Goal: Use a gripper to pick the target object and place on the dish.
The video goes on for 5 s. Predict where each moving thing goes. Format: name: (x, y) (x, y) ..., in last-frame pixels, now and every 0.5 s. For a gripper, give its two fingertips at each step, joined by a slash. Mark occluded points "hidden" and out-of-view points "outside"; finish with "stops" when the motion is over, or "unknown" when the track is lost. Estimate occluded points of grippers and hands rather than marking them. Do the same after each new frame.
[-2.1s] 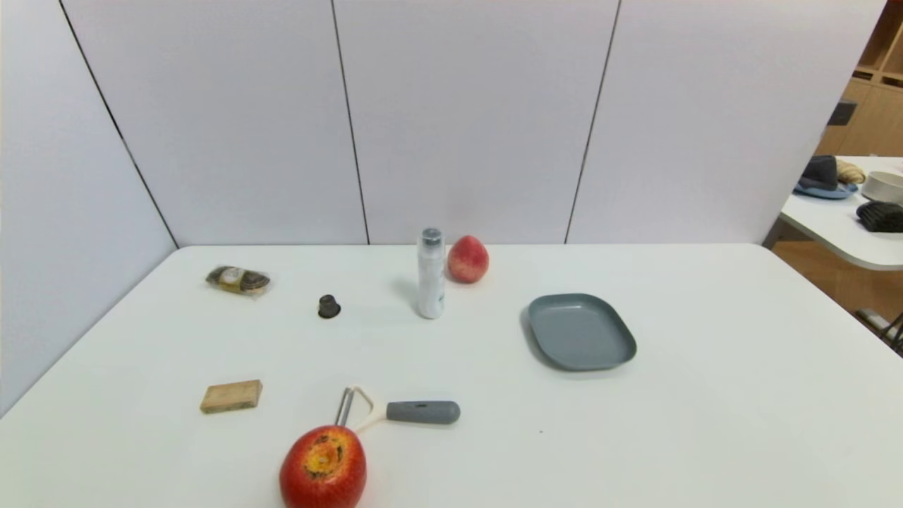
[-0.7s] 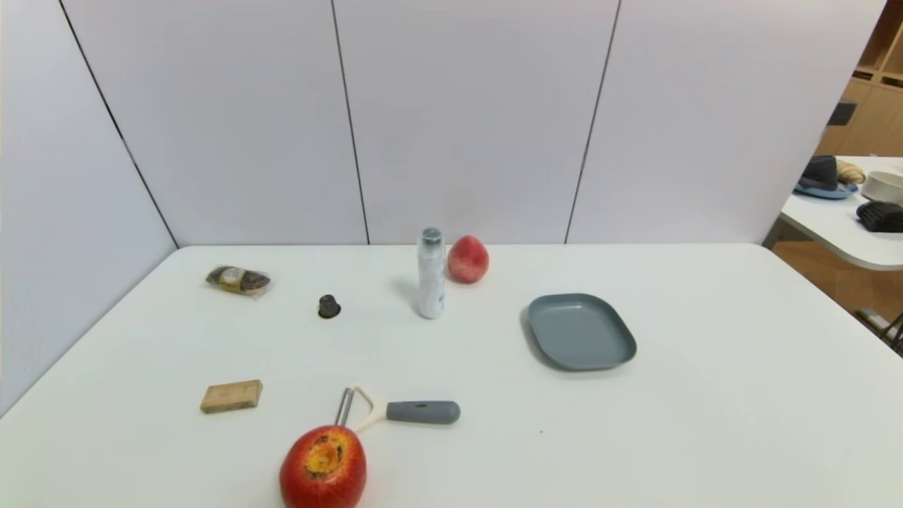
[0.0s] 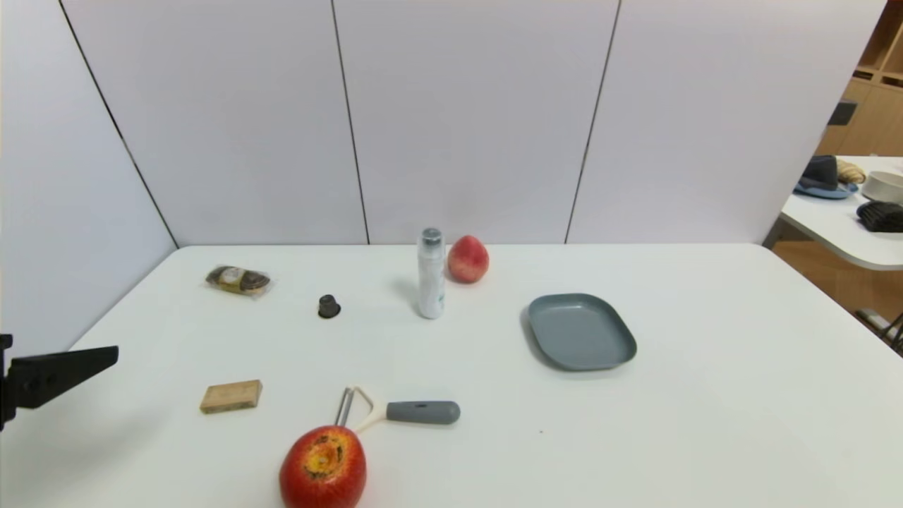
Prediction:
robot's left gripper: (14, 322)/(114, 330) (109, 262)/(192, 267) (170, 254)/(239, 256) (199, 255)/(261, 248) (189, 246)/(251, 236) (197, 263)/(256, 247) (210, 273)/(266, 255) (215, 279)/(269, 258) (217, 281)/(270, 258) stops

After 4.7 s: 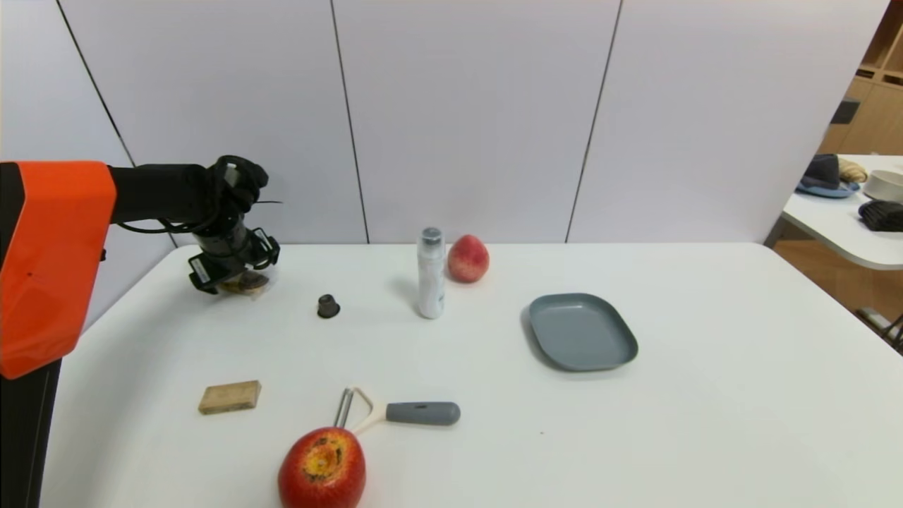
gold and brown snack packet: (240, 282) (240, 282) (241, 282) (243, 281) (244, 280) (246, 273) (305, 257) (363, 241) (444, 246) (503, 259) (521, 257)
white bottle with gray cap: (430, 274) (430, 274) (430, 274) (430, 274) (430, 274) (430, 274) (430, 274) (430, 274) (469, 291) (493, 302) (494, 301)
gray square dish: (581, 332) (581, 332) (581, 332) (581, 332) (581, 332) (581, 332) (581, 332) (581, 332) (580, 319) (567, 329) (554, 357)
robot's left gripper: (221, 283)/(272, 255) (222, 284)/(272, 256) (224, 287)/(272, 256) (230, 284)/(267, 260) (243, 280)/(251, 274) (237, 266)/(245, 262) (259, 244)/(268, 244) (345, 235)/(351, 237) (434, 238)/(439, 240) (499, 261)/(505, 265) (502, 251)/(508, 254)

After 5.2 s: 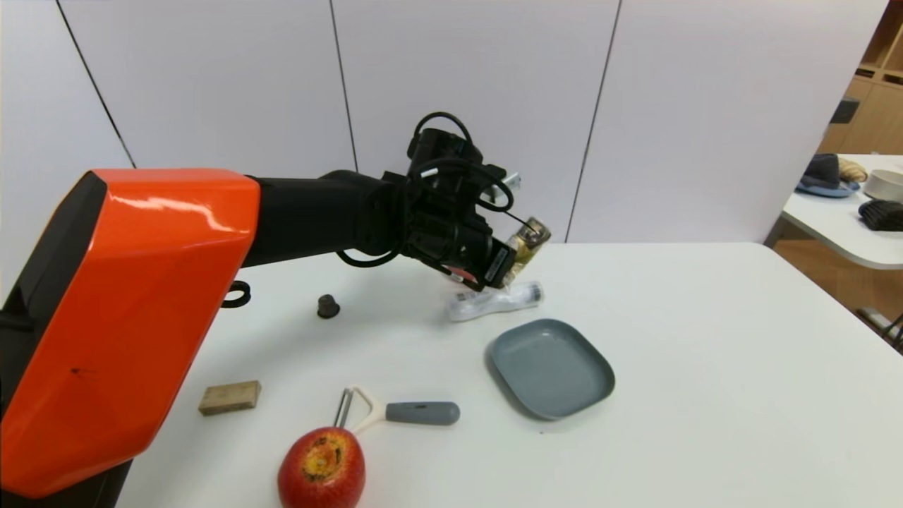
gold and brown snack packet: (522, 253) (549, 274) (566, 323) (574, 347) (566, 360) (562, 361) stops
robot's left gripper: (505, 248)/(511, 251) (529, 268)/(536, 273) (545, 313)/(551, 318) (555, 337)/(561, 342) (542, 331)/(569, 355) (508, 286)/(553, 322) (362, 274)/(410, 313) (163, 319)/(215, 368) outside/(42, 438) outside outside

